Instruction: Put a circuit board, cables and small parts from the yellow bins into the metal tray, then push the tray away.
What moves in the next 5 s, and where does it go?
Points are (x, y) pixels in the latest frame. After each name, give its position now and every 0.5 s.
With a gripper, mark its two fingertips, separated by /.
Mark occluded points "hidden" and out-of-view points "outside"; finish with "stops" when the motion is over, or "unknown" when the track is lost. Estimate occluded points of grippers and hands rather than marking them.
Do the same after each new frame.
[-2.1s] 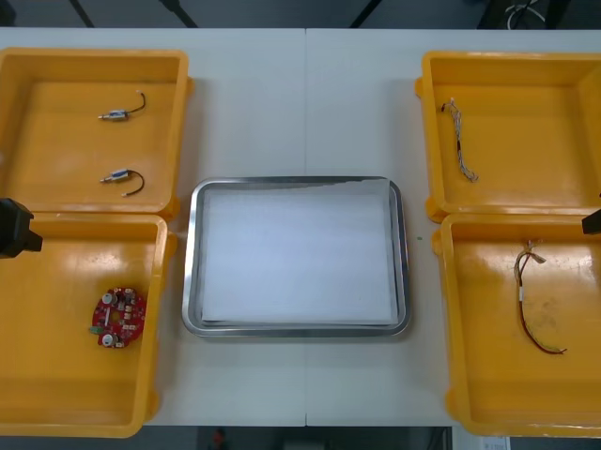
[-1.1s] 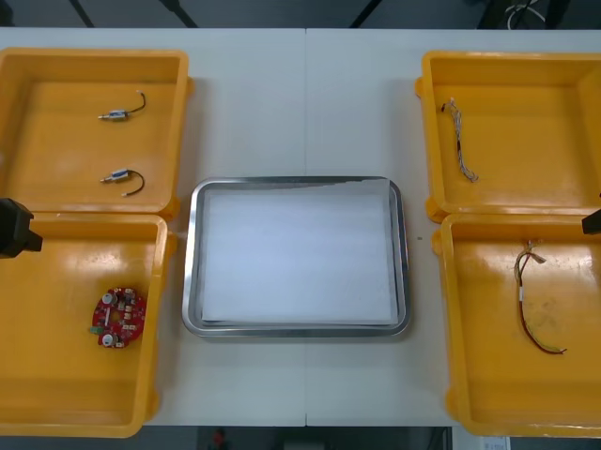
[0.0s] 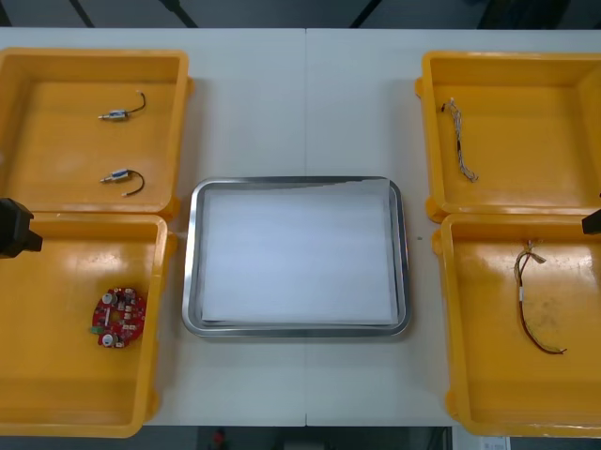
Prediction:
left gripper: (40, 246)/(32, 217) (40, 246)/(32, 217) (40, 246)/(32, 217) (40, 246)/(32, 217) (40, 246)/(32, 217) (40, 246)/(32, 217) (40, 246)/(32, 217) (39, 251)/(31, 222) (36, 274)/(32, 245) (60, 276)/(54, 248) (82, 281)/(74, 256)
right gripper: (583, 228)/(599, 196) (583, 228)/(599, 196) (583, 228)/(599, 196) (583, 228)/(599, 196) (583, 228)/(599, 196) (583, 228)/(599, 196) (583, 228)/(599, 196) (583, 230)/(599, 198) (579, 247)/(596, 215) (566, 275)/(583, 248) (542, 288)/(559, 269)

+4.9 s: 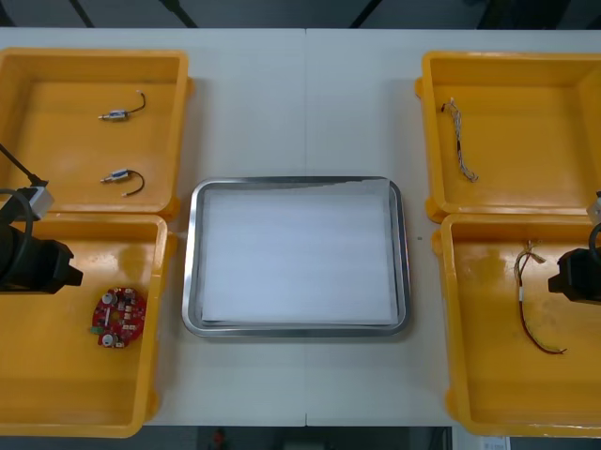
red circuit board: (118, 318) (118, 318) (118, 318) (118, 318) (118, 318) (118, 318) (118, 318) (118, 317) (117, 313) (106, 304) (64, 268)
red and black cable: (532, 300) (532, 300) (532, 300) (532, 300) (531, 299) (533, 285) (553, 265) (567, 247) (556, 238) (546, 231) (545, 230)
left gripper: (81, 280)/(72, 255) (87, 286)/(82, 261) (103, 284)/(98, 259) (110, 278)/(103, 253) (110, 277)/(101, 252) (121, 298)/(114, 274) (124, 299)/(117, 277) (126, 299)/(120, 280) (125, 296)/(121, 282) (117, 286)/(114, 277) (81, 249)/(78, 239)
right gripper: (549, 285)/(565, 263) (512, 301)/(535, 290) (499, 305)/(527, 297) (499, 305)/(527, 296) (515, 300)/(522, 296) (526, 280)/(532, 277) (548, 265)/(554, 260) (563, 251)/(570, 245) (554, 244)/(561, 239) (546, 239)/(553, 233) (545, 237)/(551, 232)

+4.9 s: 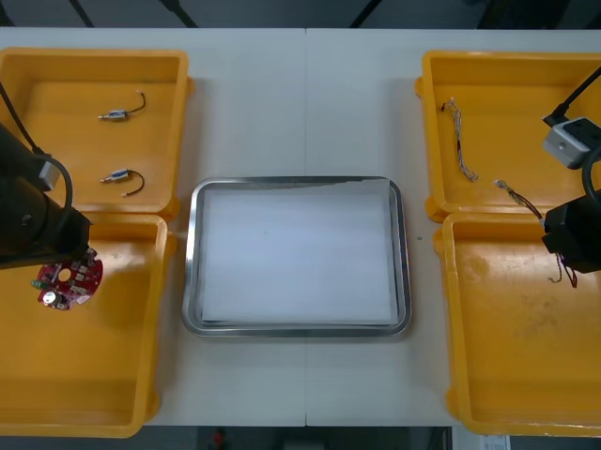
red circuit board: (69, 277) (55, 240) (79, 231) (124, 225) (178, 237) (221, 265) (235, 280) (238, 284) (241, 288) stops
left gripper: (86, 258)/(84, 248) (69, 219)/(66, 210) (88, 209)/(85, 200) (130, 204)/(126, 194) (179, 214)/(175, 206) (220, 243)/(216, 235) (235, 260)/(230, 250) (238, 266)/(232, 253) (242, 272)/(234, 256) (199, 246)/(208, 228) (144, 212)/(173, 193)

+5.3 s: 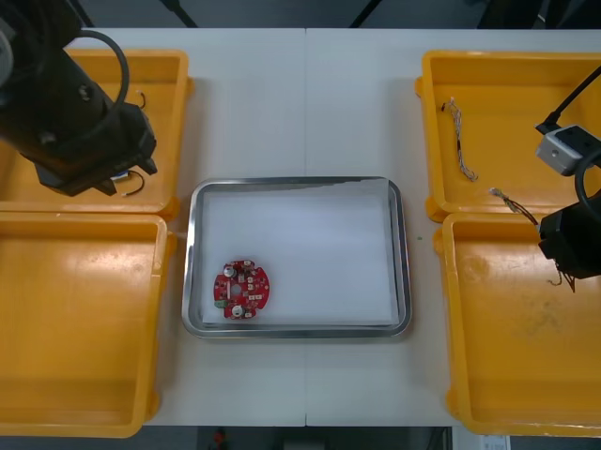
red and black cable: (541, 235) (517, 256) (439, 264) (362, 274) (334, 289) (327, 296) stops
left gripper: (112, 192)/(153, 172) (26, 165)/(69, 143) (0, 159)/(20, 140) (0, 154)/(2, 139) (5, 148)/(15, 125) (31, 118)/(46, 92) (65, 107)/(74, 98) (93, 122)/(100, 95) (103, 128)/(108, 101) (109, 132)/(114, 105) (112, 130)/(117, 106)
right gripper: (541, 244)/(547, 238) (518, 263)/(524, 258) (445, 272)/(450, 265) (366, 281)/(370, 273) (337, 300)/(340, 293) (330, 311)/(334, 301) (333, 315)/(340, 291) (365, 298)/(374, 271) (420, 254)/(442, 236) (472, 201)/(514, 202) (502, 168)/(543, 178)

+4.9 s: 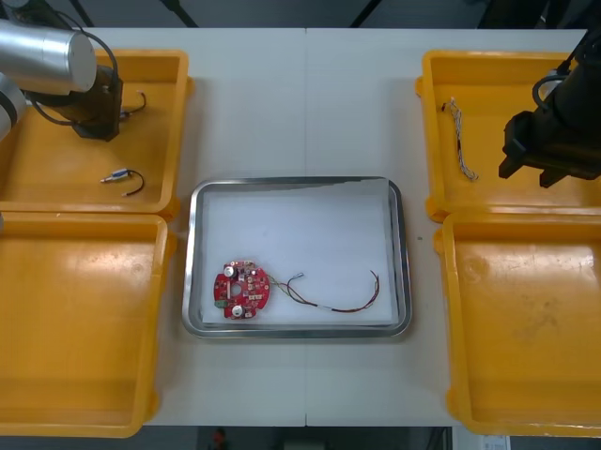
small metal solenoid with black wire: (123, 111) (123, 112) (123, 112) (119, 122) (114, 132) (92, 137) (94, 133) (128, 141) (170, 161) (219, 191) (240, 218)
grey twisted cable: (459, 140) (459, 140) (459, 140) (457, 139) (455, 139) (453, 139) (464, 136) (494, 125) (531, 111) (530, 106) (520, 112)
left gripper: (111, 132)/(116, 105) (116, 122)/(117, 111) (115, 121)/(116, 112) (108, 130)/(113, 121) (102, 138)/(109, 130) (80, 140)/(88, 132) (81, 133)/(91, 124) (115, 143)/(126, 133) (156, 165)/(166, 155) (207, 192)/(216, 183) (228, 219)/(238, 211)
right gripper: (502, 175)/(545, 185) (500, 137)/(538, 150) (476, 132)/(509, 145) (462, 141)/(494, 153) (448, 149)/(478, 160) (447, 154)/(463, 160) (465, 148)/(473, 150) (498, 133)/(505, 134) (537, 118)/(543, 118) (536, 115)/(543, 112) (528, 122)/(534, 119)

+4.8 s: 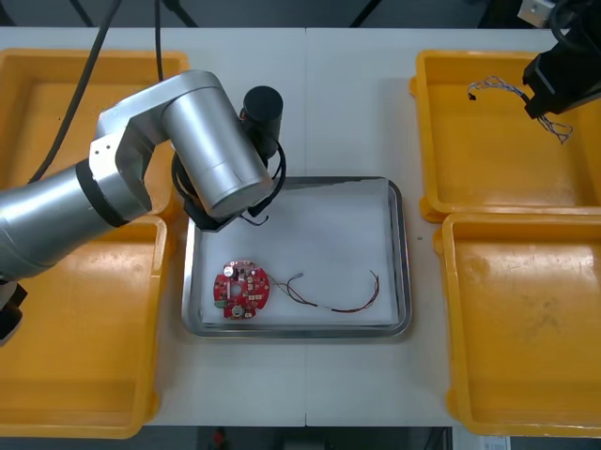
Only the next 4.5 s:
small metal solenoid with black wire: (239, 211) (243, 229) stops
grey twisted cable: (523, 105) (516, 124) (517, 128) (510, 132) (438, 155) (364, 197) (332, 223) (327, 230) stops
left gripper: (226, 211)/(236, 202) (231, 231)/(240, 223) (225, 236)/(247, 218) (198, 183)/(225, 154) (131, 141)/(151, 108) (88, 129)/(98, 95) (88, 141)/(94, 109) (107, 164)/(113, 133) (116, 188)/(123, 159) (116, 192)/(123, 166)
right gripper: (530, 114)/(536, 112) (525, 134)/(532, 130) (526, 141)/(532, 136) (518, 144)/(525, 139) (450, 165)/(455, 160) (377, 202)/(381, 196) (342, 224)/(346, 217) (337, 230)/(339, 224) (337, 238)/(342, 221) (347, 231)/(355, 204)

